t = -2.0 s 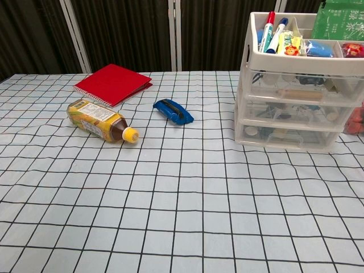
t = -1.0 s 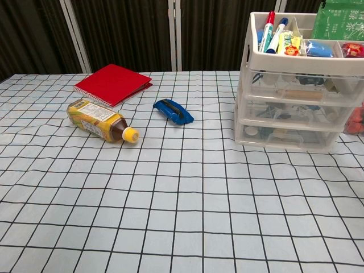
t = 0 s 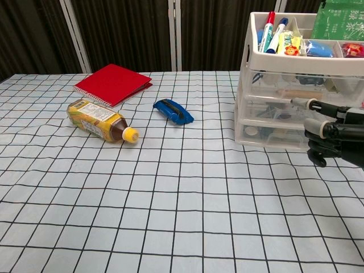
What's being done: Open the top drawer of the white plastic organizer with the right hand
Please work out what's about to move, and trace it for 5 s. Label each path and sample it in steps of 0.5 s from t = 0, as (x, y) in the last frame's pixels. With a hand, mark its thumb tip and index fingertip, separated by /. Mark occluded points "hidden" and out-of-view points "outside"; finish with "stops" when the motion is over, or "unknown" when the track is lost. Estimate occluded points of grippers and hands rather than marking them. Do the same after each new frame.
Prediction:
clear plastic drawer: (304, 88) (304, 88) (302, 89) (297, 92) (296, 98) (296, 100) (296, 100) (296, 100) (296, 100) (296, 100) (298, 104)
white cloth bundle with black loop: (267, 77) (267, 77) (265, 78) (262, 78) (260, 85) (261, 85) (261, 85) (261, 85) (261, 85) (261, 85) (263, 88)
right robot hand: (305, 122)/(291, 101) (299, 115)/(289, 97) (290, 114)/(281, 96) (285, 115)/(271, 99) (292, 125)/(271, 106) (311, 129)/(287, 99) (316, 121)/(295, 80) (328, 118)/(303, 77) (320, 122)/(293, 86) (306, 121)/(283, 86) (307, 122)/(284, 102)

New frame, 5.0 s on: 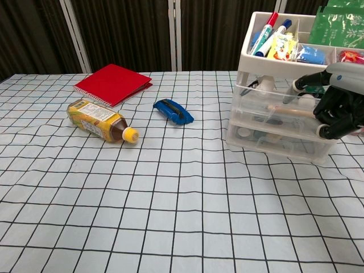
clear plastic drawer: (298, 104) (300, 109) (303, 115) (307, 120) (309, 125) stops
white cloth bundle with black loop: (263, 88) (265, 94) (269, 102) (274, 110) (277, 117) (278, 118) stops
right robot hand: (307, 122)/(284, 102) (312, 121)/(291, 109) (322, 127)/(303, 120) (332, 134)/(313, 129) (341, 143)/(321, 138) (338, 136)/(310, 103) (318, 67)/(287, 23) (293, 97)/(274, 77) (292, 106)/(278, 91) (299, 112)/(282, 96) (293, 120)/(279, 105)

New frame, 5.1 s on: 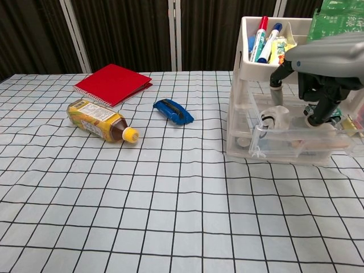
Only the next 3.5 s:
white cloth bundle with black loop: (275, 119) (276, 117) (276, 99) (306, 70) (348, 40) hidden hidden hidden
right robot hand: (292, 121)/(279, 107) (284, 120)/(287, 107) (280, 107)/(293, 97) (312, 79)/(327, 67) outside outside outside outside

